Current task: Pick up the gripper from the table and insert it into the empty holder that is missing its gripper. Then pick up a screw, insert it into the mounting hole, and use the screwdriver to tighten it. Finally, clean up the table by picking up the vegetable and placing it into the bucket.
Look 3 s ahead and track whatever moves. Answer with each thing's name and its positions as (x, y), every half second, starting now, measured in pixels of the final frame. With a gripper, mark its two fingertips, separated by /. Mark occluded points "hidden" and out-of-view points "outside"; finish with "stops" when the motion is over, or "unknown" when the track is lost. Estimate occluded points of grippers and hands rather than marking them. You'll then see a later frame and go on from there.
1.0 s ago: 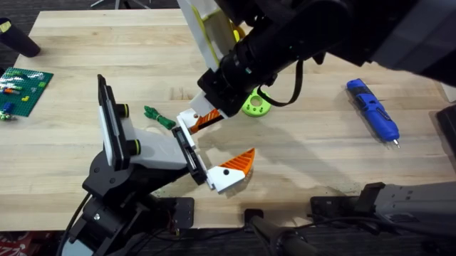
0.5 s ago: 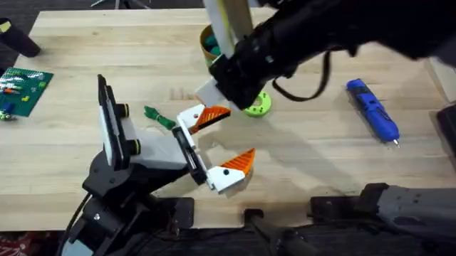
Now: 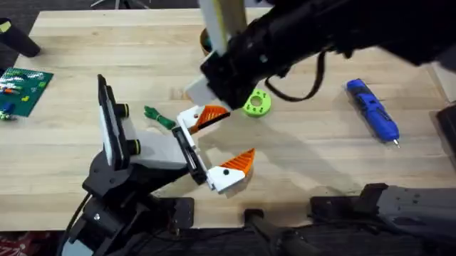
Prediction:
right gripper: (198, 103)/(189, 91) (195, 117)/(187, 106) (197, 120)/(188, 110) (198, 124)/(190, 114) (195, 129)/(191, 112) (189, 135)/(190, 107) (185, 138)/(190, 104)

